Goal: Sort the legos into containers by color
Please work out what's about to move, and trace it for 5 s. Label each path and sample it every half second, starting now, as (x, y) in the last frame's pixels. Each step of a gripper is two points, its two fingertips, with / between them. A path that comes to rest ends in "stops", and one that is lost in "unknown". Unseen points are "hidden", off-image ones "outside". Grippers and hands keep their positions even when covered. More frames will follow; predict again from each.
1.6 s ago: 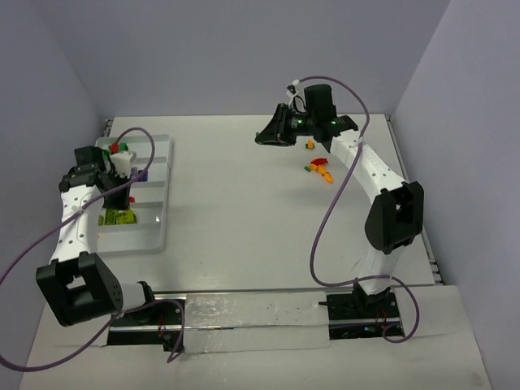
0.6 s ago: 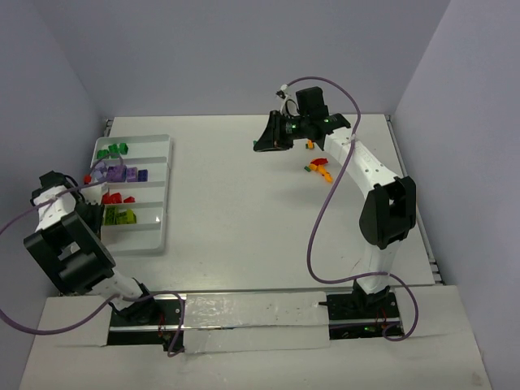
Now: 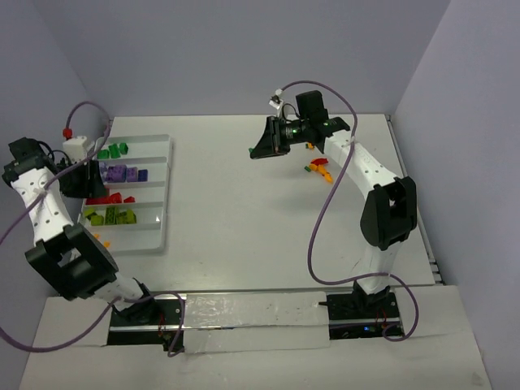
small green lego brick: (251, 150) (245, 167) (238, 182) (236, 184) (237, 184) (232, 180) (197, 161) (139, 138) (114, 136) (112, 146) (113, 147)
robot's left gripper: (95, 191)/(109, 193) (193, 173)/(200, 173) (218, 171)/(221, 169) (231, 177)/(234, 175) (237, 180)/(239, 179) (239, 181)/(240, 180) (193, 148)/(194, 148) (134, 137)/(135, 137) (110, 134)/(112, 133) (108, 146)/(110, 145) (98, 135)/(112, 133)
robot's right gripper: (251, 156)/(252, 157) (247, 177)/(249, 175) (239, 188)/(241, 185) (237, 187)/(239, 184) (238, 188)/(240, 185) (239, 187)/(241, 184) (238, 189)/(252, 171) (248, 175)/(265, 161) (262, 171)/(280, 159) (264, 172)/(282, 161) (267, 171)/(285, 161)

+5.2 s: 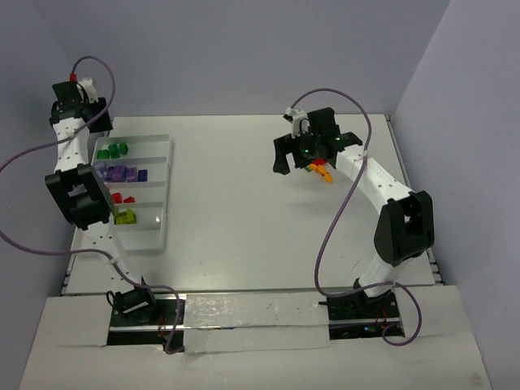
orange rounded lego piece: (322, 170) (322, 170) (322, 170) (322, 171) (322, 171) (304, 178) (286, 185) (269, 193) (251, 201) stops
orange curved lego piece: (328, 177) (328, 177) (328, 177) (328, 177) (328, 178) (311, 184) (295, 191) (278, 197) (261, 206) stops
robot's left gripper: (99, 128)/(113, 126) (173, 125)/(185, 128) (178, 131)/(189, 133) (179, 131)/(190, 133) (180, 133)/(190, 134) (180, 133)/(190, 134) (188, 144)/(196, 145) (214, 185)/(218, 183) (238, 194)/(242, 190) (245, 199)/(248, 195) (249, 198)/(249, 197)
robot's right gripper: (275, 169)/(294, 160) (317, 166)/(330, 162) (325, 179)/(336, 174) (327, 179)/(335, 175) (326, 181)/(332, 177) (326, 180)/(330, 177) (321, 188)/(325, 186) (278, 201)/(280, 198) (258, 211)/(260, 208) stops

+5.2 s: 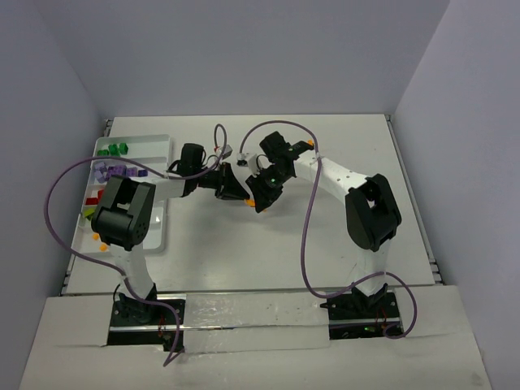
orange curved lego piece: (260, 207) (261, 207) (261, 208) (260, 210) (262, 208) (270, 201) (275, 200) (274, 207) hidden hidden hidden
robot's right gripper: (257, 211)/(259, 208) (258, 210)/(260, 207) (258, 210)/(261, 207) (257, 212)/(260, 209) (261, 210)/(264, 207) (262, 206)/(265, 203) (271, 200)/(276, 197) (265, 210)/(273, 201) (263, 214)/(265, 202) (260, 211)/(261, 197) (260, 212)/(259, 199)

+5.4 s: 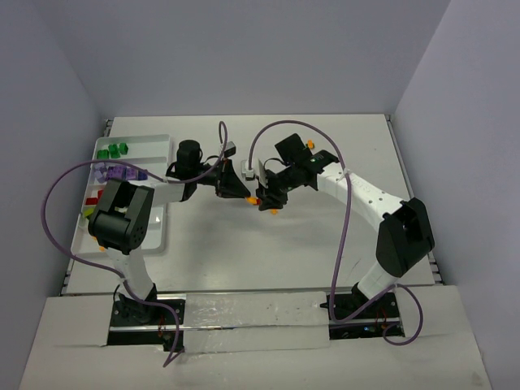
orange rounded lego piece: (252, 200) (251, 202) (250, 199) (253, 198) (253, 202) (191, 180) (128, 213) (103, 230) (104, 235) hidden hidden
small red lego brick: (258, 202) (257, 204) (256, 202) hidden hidden (266, 180) (259, 180) (255, 181) (254, 183) (240, 193) (235, 195)
robot's left gripper: (251, 195)/(251, 194) (250, 197)/(251, 196) (251, 193)/(251, 192) (252, 193)/(253, 192) (254, 197)/(254, 196) (198, 175)/(199, 175) (112, 220)/(114, 220) (99, 233)/(100, 233) (96, 218)/(109, 217) (187, 192)/(192, 189) (218, 191)/(220, 188)
robot's right gripper: (259, 209)/(258, 201) (258, 208)/(258, 205) (257, 207)/(257, 203) (259, 206)/(260, 203) (261, 189)/(262, 186) (269, 186)/(270, 183) (260, 187)/(262, 184) (258, 184)/(259, 181) (256, 186)/(257, 183) (245, 197)/(246, 194) (233, 203)/(234, 200)

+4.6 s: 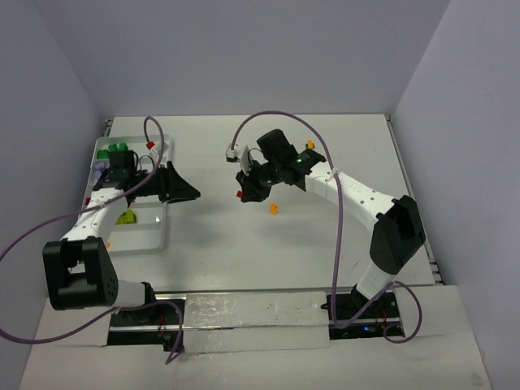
small red lego brick: (239, 194) (234, 195) (230, 196) (214, 193) (180, 183) (135, 189) (121, 194) stops
robot's left gripper: (196, 195)/(200, 192) (220, 192)/(222, 189) (228, 194)/(229, 192) (230, 193)/(230, 192) (193, 179)/(194, 178) (120, 186)/(122, 185) (121, 192)/(123, 191) (125, 181)/(136, 181) (241, 184)/(251, 191) (265, 204)/(277, 210) (267, 205)/(279, 210)
robot's right gripper: (242, 199)/(243, 196) (232, 204)/(233, 200) (230, 203)/(231, 200) (231, 202)/(232, 199) (230, 209)/(239, 190) (245, 202)/(257, 183) (253, 194)/(268, 177) (266, 192)/(282, 177) (319, 173)/(340, 171) (324, 172)/(346, 173) (324, 172)/(345, 173)

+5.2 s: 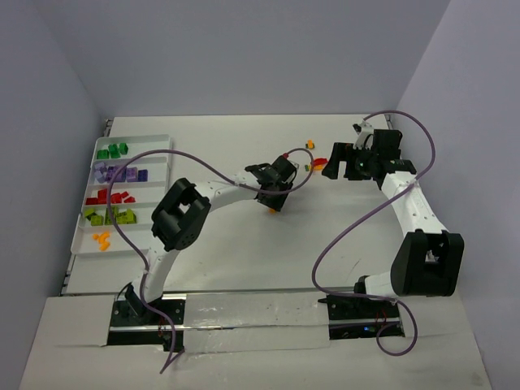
orange curved lego piece: (272, 209) (245, 197) (164, 198) (111, 216) (96, 233) hidden hidden hidden hidden hidden hidden
robot's left gripper: (270, 206)/(278, 209) (259, 207)/(262, 209) (150, 167)/(154, 167) (102, 223)/(107, 223) (86, 236)/(91, 235) (78, 240)/(96, 237) (73, 227)/(91, 224) (115, 193)/(136, 196) (144, 181)/(163, 183) (148, 180)/(167, 181) (150, 179)/(168, 180)
robot's right gripper: (324, 172)/(345, 173) (323, 172)/(344, 173) (305, 178)/(325, 175) (300, 180)/(320, 176) (296, 179)/(316, 175) (300, 173)/(321, 168) (307, 171)/(329, 166) (318, 165)/(339, 161) (316, 159)/(336, 159) (311, 141)/(322, 141) (304, 139)/(314, 138)

